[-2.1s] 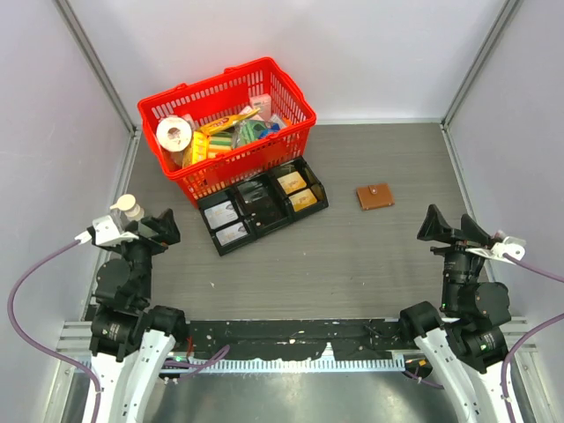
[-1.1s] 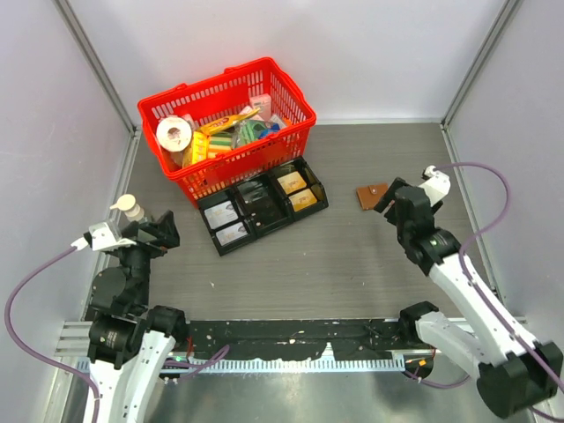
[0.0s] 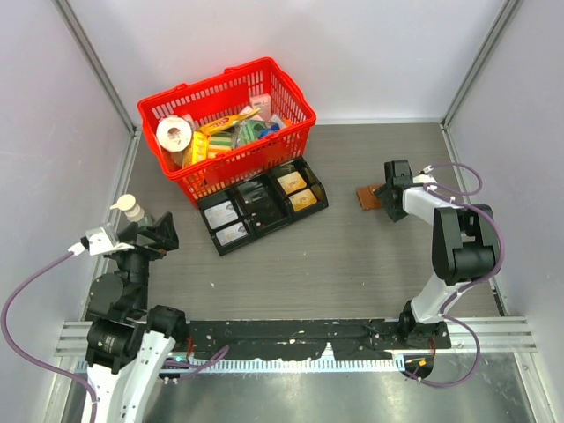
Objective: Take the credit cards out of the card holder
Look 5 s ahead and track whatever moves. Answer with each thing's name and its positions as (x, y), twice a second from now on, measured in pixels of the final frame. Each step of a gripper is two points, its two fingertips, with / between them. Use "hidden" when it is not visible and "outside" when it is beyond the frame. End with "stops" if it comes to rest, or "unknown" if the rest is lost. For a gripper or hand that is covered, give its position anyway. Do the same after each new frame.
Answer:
brown leather card holder: (375, 197) (374, 194) (374, 194) (374, 194) (373, 194) (361, 202) (315, 251) (309, 269) (309, 269) (305, 267) (299, 265)
robot's left gripper: (137, 220)/(169, 211) (147, 218)/(179, 210) (185, 201)/(215, 198) (199, 191)/(228, 190) (200, 194)/(231, 199) (199, 195)/(231, 201) (213, 201)/(243, 206) (243, 235)/(271, 236) (253, 254)/(281, 250) (254, 263)/(279, 256) (248, 267)/(269, 258)
robot's right gripper: (382, 199)/(393, 214) (383, 196)/(388, 203) (386, 206)/(387, 208) (379, 186)/(395, 196) (376, 183)/(391, 187) (369, 196)/(378, 198) (324, 246)/(332, 246) (310, 266)/(319, 265) (314, 263)/(326, 262) (308, 283)/(319, 281) (296, 278)/(307, 273)

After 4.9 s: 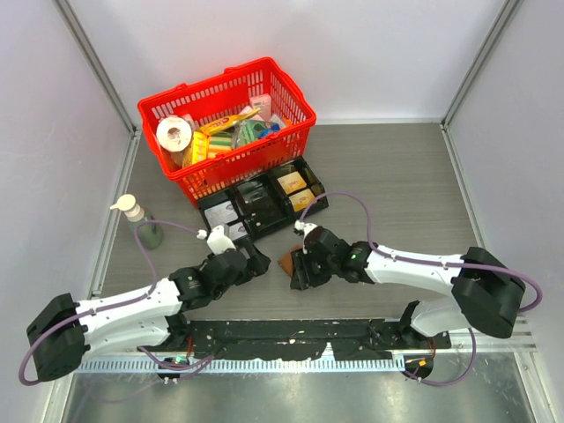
robot's left gripper: (246, 268)/(268, 258) (258, 270)/(277, 263) (271, 268)/(285, 263) (278, 261)/(287, 257) (277, 256)/(293, 251) (286, 255)/(295, 251) (289, 255)/(289, 255) (288, 257)/(288, 257) stops
robot's right gripper: (292, 285)/(303, 281) (304, 272)/(313, 266) (301, 264)/(310, 257) (299, 261)/(305, 257) (301, 259)/(305, 257) (304, 258)/(307, 257) (308, 257)/(311, 257) (327, 258)/(333, 259) (317, 250)/(338, 252) (300, 258)/(324, 256) (317, 267)/(331, 265)

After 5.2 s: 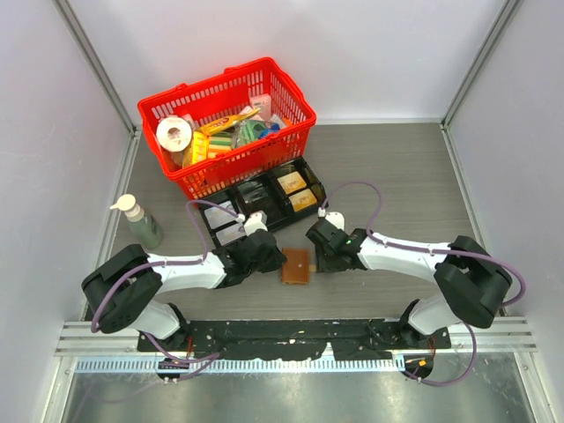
brown leather card holder: (295, 266) (295, 266) (295, 266) (295, 265) (296, 265) (296, 264) (299, 260) (304, 260) (309, 260) stops
robot's left gripper: (284, 258)/(284, 258) (284, 257)/(284, 257) (284, 257)/(285, 257) (285, 256)/(310, 265) (297, 265)/(318, 283) (298, 269)/(312, 283) (300, 269)/(300, 270) (281, 243)/(285, 245) (274, 248)/(281, 250) (280, 265)/(285, 267) (286, 268)/(289, 269)
robot's right gripper: (320, 267)/(329, 266) (319, 264)/(328, 265) (320, 269)/(320, 269) (322, 265)/(322, 265) (321, 268)/(321, 268) (322, 267)/(322, 267) (323, 268)/(324, 268) (326, 268)/(327, 268) (331, 268)/(332, 268) (341, 253)/(345, 253) (334, 226)/(343, 226)

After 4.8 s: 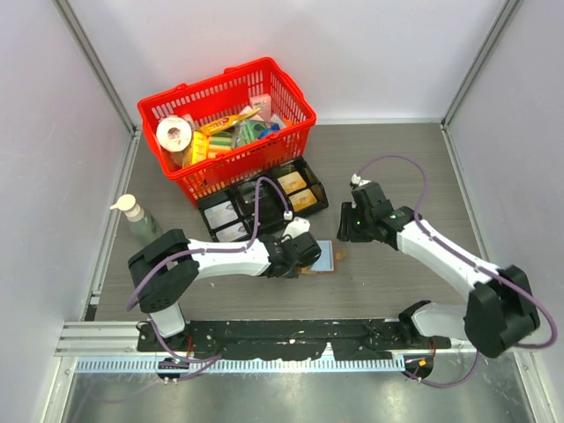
brown leather card holder: (310, 257) (311, 257) (312, 256) (312, 256) (309, 255) (301, 252) stops
robot's left gripper: (285, 268)/(289, 269) (287, 268)/(290, 269) (287, 268)/(291, 268) (287, 268)/(291, 269) (288, 269)/(291, 269) (292, 272)/(295, 273) (281, 275)/(291, 275) (273, 255)/(282, 254) (280, 261)/(285, 261) stops
robot's right gripper: (338, 236)/(349, 237) (328, 245)/(337, 246) (325, 251)/(333, 252) (323, 252)/(329, 253) (317, 252)/(323, 253) (294, 246)/(300, 246) (293, 259)/(299, 258) (294, 254)/(301, 253) (293, 261)/(304, 258) (293, 246)/(302, 244) (296, 253)/(303, 252)

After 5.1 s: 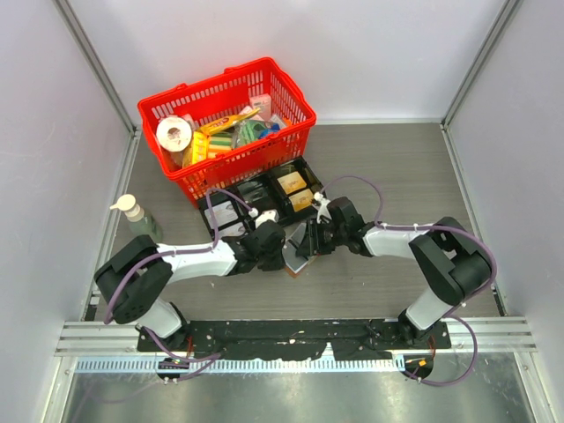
brown leather card holder: (301, 249) (307, 258) (306, 255) (308, 255) (309, 256) (311, 259) (314, 261) stops
black credit card: (293, 256) (296, 260) (298, 257) (300, 256) (301, 256) (303, 258) (305, 260) (306, 259) stops
robot's left gripper: (284, 264)/(285, 264) (285, 264)/(285, 264) (288, 265)/(288, 265) (289, 265)/(289, 265) (289, 265)/(289, 265) (293, 259)/(294, 259) (296, 262)/(296, 262) stops
robot's right gripper: (297, 254)/(302, 254) (300, 260)/(303, 260) (295, 257)/(297, 257) (298, 257)/(301, 257) (305, 256)/(305, 257) (305, 258)/(305, 258) (305, 260)/(309, 261) (310, 253)/(314, 255) (312, 255)/(316, 256) (313, 257)/(313, 257) (320, 255)/(320, 256)

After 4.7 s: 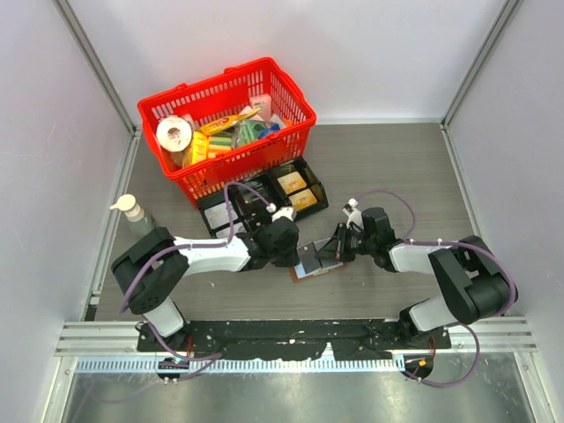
black credit card: (308, 258) (311, 258) (314, 258) (315, 258) (316, 258) (317, 257) (320, 255) (327, 250) (333, 245) (331, 234) (323, 235)
robot's left gripper: (298, 261)/(298, 261) (299, 261)/(299, 261) (303, 259)/(306, 259) (306, 261)/(306, 261) (307, 261)/(307, 261) (307, 261)/(307, 261) (307, 261)/(307, 261) (306, 261)/(306, 261) (298, 264)/(302, 264) (274, 228)/(301, 235) (286, 217)/(304, 238)
robot's right gripper: (317, 255)/(317, 255) (320, 256)/(320, 256) (320, 256)/(321, 256) (320, 256)/(322, 256) (322, 255)/(322, 255) (326, 253)/(326, 253) (324, 254)/(327, 255) (326, 254)/(326, 254) (339, 243)/(339, 243) (338, 229)/(339, 229) (328, 230)/(328, 230)

